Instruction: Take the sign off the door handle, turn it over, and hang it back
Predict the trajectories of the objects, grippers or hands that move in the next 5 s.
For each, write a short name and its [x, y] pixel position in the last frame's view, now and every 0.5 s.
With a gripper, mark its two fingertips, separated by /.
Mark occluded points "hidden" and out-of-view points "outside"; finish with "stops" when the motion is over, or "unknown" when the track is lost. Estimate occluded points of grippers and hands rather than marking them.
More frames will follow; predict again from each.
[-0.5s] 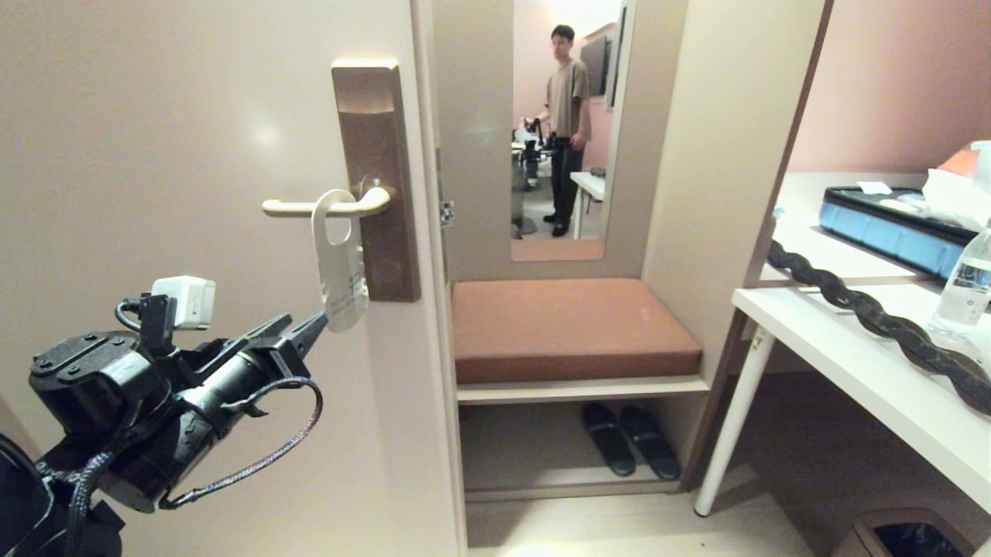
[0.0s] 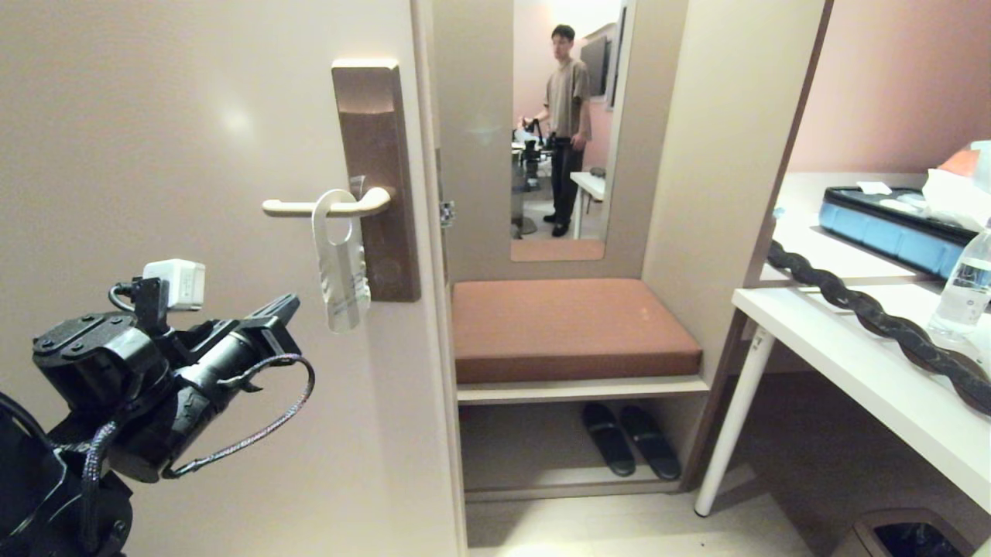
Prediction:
two-sided door hanger sign: [342, 261] [346, 261] [353, 260] [372, 257] stops
robot's left gripper: [292, 300]/[294, 300] [318, 286]/[319, 286] [354, 277]/[355, 277] [367, 277]/[368, 277] [380, 273]/[382, 273] [391, 264]/[392, 264] [394, 256]/[395, 256] [394, 253]/[396, 253] [387, 271]/[388, 271] [358, 302]/[359, 302] [318, 314]/[320, 314]

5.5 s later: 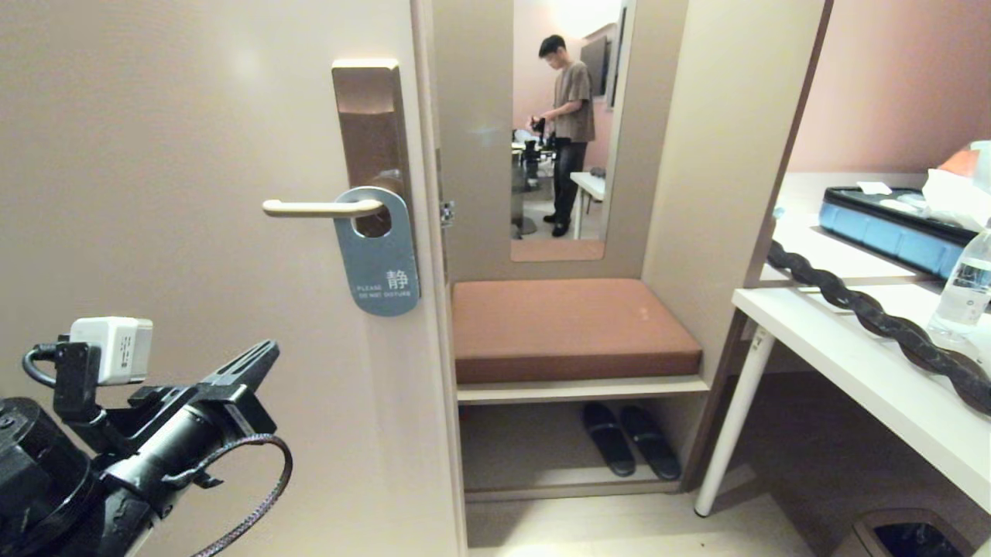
robot's left gripper: [270, 347]/[272, 347] [189, 341]/[191, 341] [77, 410]/[79, 410] outside outside outside stops

